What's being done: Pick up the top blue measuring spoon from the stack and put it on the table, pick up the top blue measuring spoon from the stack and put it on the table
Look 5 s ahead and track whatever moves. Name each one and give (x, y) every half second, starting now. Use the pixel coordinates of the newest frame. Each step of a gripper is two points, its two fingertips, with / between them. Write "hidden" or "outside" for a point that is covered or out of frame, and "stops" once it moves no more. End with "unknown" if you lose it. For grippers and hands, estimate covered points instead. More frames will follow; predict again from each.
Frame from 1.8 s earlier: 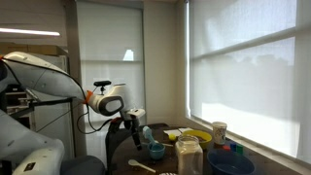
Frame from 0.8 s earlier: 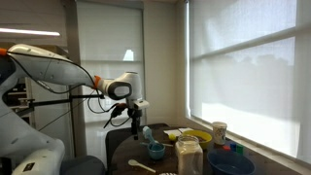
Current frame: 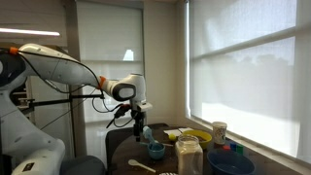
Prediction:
small blue measuring spoon: (155, 146) (155, 146) (155, 146) (155, 146) (155, 146) (155, 146) (156, 145) (157, 144) (159, 144) (160, 143) (162, 144)
medium blue measuring spoon: (155, 146) (155, 146) (155, 146) (155, 146) (155, 146) (155, 146) (157, 146) (158, 145) (160, 145) (161, 144) (163, 145)
large blue measuring spoon: (155, 151) (155, 151) (155, 151) (155, 151) (155, 151) (155, 151) (155, 150) (157, 149) (158, 149) (160, 149) (162, 149)
gripper: (139, 141)/(142, 133) (139, 141)/(145, 134) (142, 144)/(151, 136) (148, 142)/(158, 135) (151, 144)/(160, 138) (152, 146)/(159, 140) (153, 146)/(158, 142) (154, 145)/(157, 142) (156, 143)/(157, 143) (156, 143)/(157, 142) (158, 142)/(159, 142)

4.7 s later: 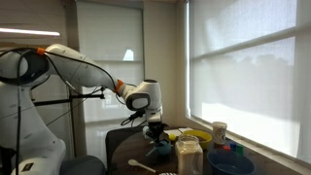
gripper: (157, 143)/(158, 142) (160, 140)/(160, 140) (160, 137)/(161, 136) (153, 139)/(158, 133) (149, 140)/(154, 132) (149, 143)/(153, 135) (150, 145)/(153, 138) (151, 147)/(153, 142) (151, 146)/(153, 144) (153, 145)/(154, 143) (152, 139)/(154, 136)

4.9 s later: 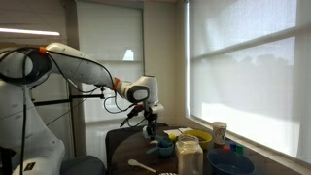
small blue measuring spoon: (163, 141) (154, 131) (146, 131) (143, 133) (140, 135) (137, 138) (133, 141) stops
gripper: (153, 140)/(154, 138) (145, 129)/(146, 127) (134, 130)/(134, 128) (134, 133)/(134, 131) (128, 136)/(129, 134) (127, 139)/(127, 138) (127, 141)/(126, 137) (129, 136)/(129, 130) (129, 136)/(130, 130) (136, 138)/(141, 132) (142, 139)/(151, 133)

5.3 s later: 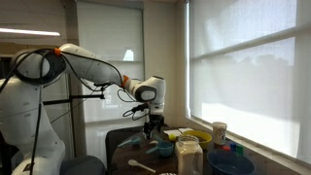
medium blue measuring spoon: (164, 144) (164, 144) (164, 144) (167, 143) (166, 140) (163, 136) (155, 131) (148, 141) (143, 145) stops
gripper: (148, 139)/(158, 133) (153, 140)/(162, 134) (156, 141)/(160, 138) (157, 140)/(160, 138) (156, 136)/(159, 135) (151, 132)/(154, 131) (144, 128)/(146, 127) (136, 138)/(137, 136) (133, 145)/(133, 143) (133, 145)/(135, 139) (139, 135)/(141, 129)

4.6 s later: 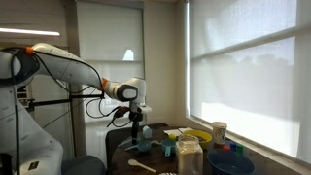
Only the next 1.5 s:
gripper: (134, 143)/(136, 137) (140, 132)/(142, 126) (145, 119)/(147, 114) (141, 116)/(144, 110)

